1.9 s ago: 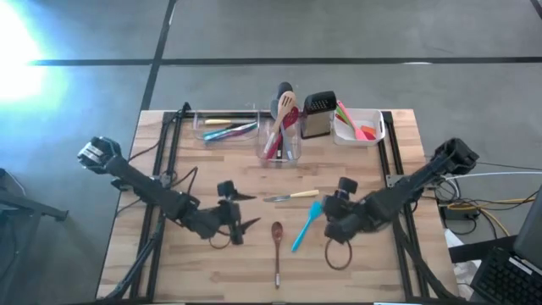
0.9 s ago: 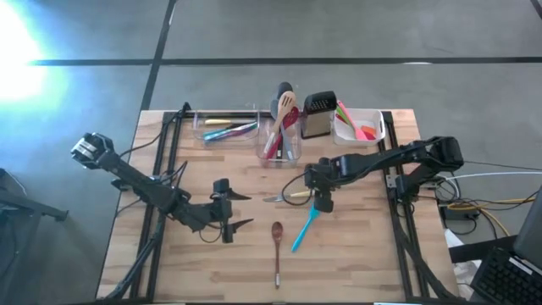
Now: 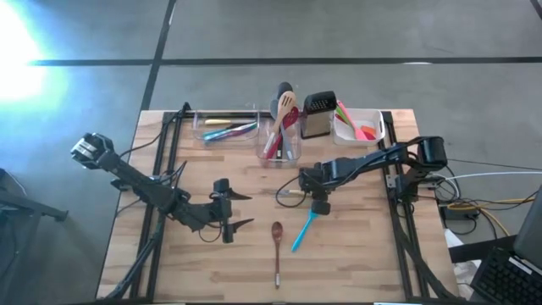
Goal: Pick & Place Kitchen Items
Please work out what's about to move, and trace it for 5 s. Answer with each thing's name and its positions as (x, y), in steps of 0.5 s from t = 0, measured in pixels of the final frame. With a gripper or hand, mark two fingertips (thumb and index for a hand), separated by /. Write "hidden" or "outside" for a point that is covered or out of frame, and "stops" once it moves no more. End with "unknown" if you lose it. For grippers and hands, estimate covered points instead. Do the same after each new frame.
knife with cream handle: (292, 192) (293, 185) (291, 175) (288, 185) (285, 196) (283, 202) (282, 201) (282, 200) (274, 183) (251, 138) (237, 120)
robot's left gripper: (252, 198)/(254, 218) (251, 199)/(254, 218) (251, 198)/(254, 218) (253, 192)/(256, 211) (271, 185)/(273, 207) (291, 187)/(290, 210) (294, 192)/(293, 206) (294, 199)/(294, 202) (291, 195)/(290, 198) (241, 126)/(242, 128) (226, 113)/(227, 115)
robot's right gripper: (314, 195)/(315, 192) (319, 192)/(319, 189) (318, 186)/(319, 183) (303, 199)/(302, 196) (288, 207)/(288, 203) (286, 211)/(285, 207) (286, 212)/(285, 208) (286, 211)/(285, 207) (294, 217)/(292, 201) stops

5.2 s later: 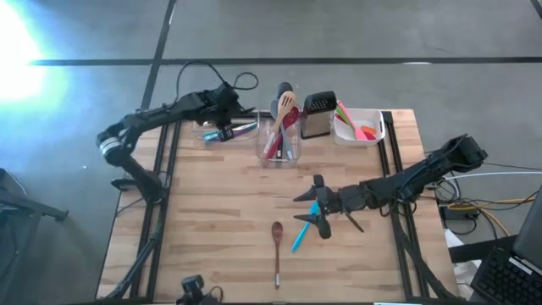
knife with cream handle: (236, 123) (232, 130) stops
robot's left gripper: (226, 117)/(227, 119) (224, 125)/(224, 127) (226, 130)/(226, 132) (220, 122)/(224, 131) (203, 92)/(210, 102) (225, 128)/(230, 137) (229, 175)/(232, 184) (233, 185)/(235, 195) (236, 190)/(238, 200) (236, 189)/(238, 199) (235, 185)/(238, 195)
robot's right gripper: (294, 216)/(293, 201) (295, 216)/(295, 202) (295, 216)/(294, 202) (295, 216)/(295, 202) (295, 216)/(295, 202) (293, 201)/(296, 189) (293, 200)/(298, 192) (320, 215)/(322, 205) (320, 217)/(320, 206) (319, 212)/(316, 198) (318, 218)/(313, 203)

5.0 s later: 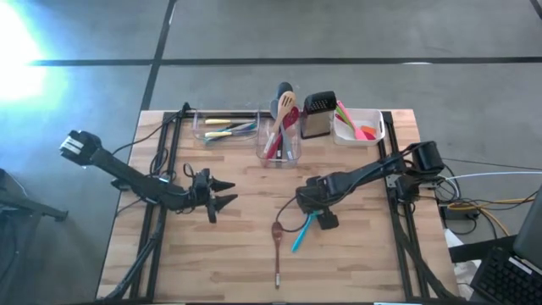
blue silicone spatula: (307, 225) (303, 222) (302, 213) (323, 176) (344, 139) (356, 116) stops
dark brown wooden spoon: (277, 252) (277, 252) (261, 233) stops
robot's right gripper: (318, 218)/(313, 203) (315, 216)/(313, 208) (318, 214)/(318, 214) (325, 190)/(325, 190) (349, 146)/(350, 146) (368, 129)/(369, 129) (364, 130)/(364, 130) (361, 131)/(361, 130) (361, 130)/(361, 130) (359, 130)/(363, 127) (355, 134)/(363, 127)

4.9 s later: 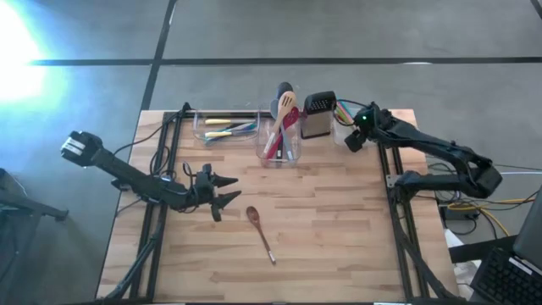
dark brown wooden spoon: (261, 233) (261, 233) (261, 233) (261, 233) (261, 233) (261, 233) (261, 233) (261, 229) (258, 211) (262, 171) (267, 150)
robot's left gripper: (238, 180)/(242, 191) (238, 180)/(242, 191) (242, 184)/(245, 196) (258, 204)/(255, 217) (262, 217)/(256, 227) (263, 221)/(257, 231) (261, 226)/(257, 232) (261, 229)/(260, 230) (255, 211)/(254, 212) (261, 168)/(260, 169) (268, 130)/(266, 130)
robot's right gripper: (355, 131)/(364, 125) (349, 138)/(356, 132) (338, 161)/(339, 154) (334, 165)/(335, 159) (331, 168)/(332, 161) stops

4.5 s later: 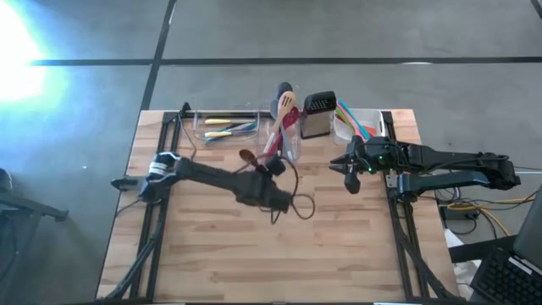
dark brown wooden spoon: (262, 171) (267, 150) (273, 128) (277, 112) (278, 119) (279, 125) (278, 130) (276, 134) stops
human hand: outside outside outside (259, 290)/(267, 280) (265, 291)/(274, 281) (270, 292)/(279, 282) (270, 294)/(278, 285) (270, 296)/(278, 286) outside outside outside
robot's left gripper: (261, 168)/(260, 169) (268, 130)/(266, 130) (267, 104)/(265, 104) (274, 113)/(272, 113) (274, 119)/(273, 119) (278, 129)/(277, 129) (279, 132)/(274, 133) (283, 129)/(277, 130) (293, 139)/(288, 144) (280, 166)/(280, 167) (234, 169)/(234, 169)
robot's right gripper: (329, 168)/(330, 164) (329, 168)/(330, 164) (328, 169)/(328, 164) (327, 168)/(328, 165) (327, 169)/(328, 165) (328, 169)/(328, 165) (328, 169)/(328, 165) (328, 169)/(328, 165) (328, 166)/(328, 163) (339, 164)/(339, 163) (353, 169)/(353, 169)

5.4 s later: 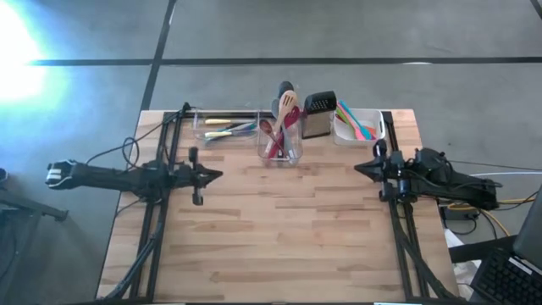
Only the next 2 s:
robot's left gripper: (224, 172)/(224, 173) (222, 187)/(222, 187) (218, 180)/(218, 181) stops
robot's right gripper: (354, 168)/(354, 168) (349, 171)/(349, 170) (343, 177)/(343, 177) stops

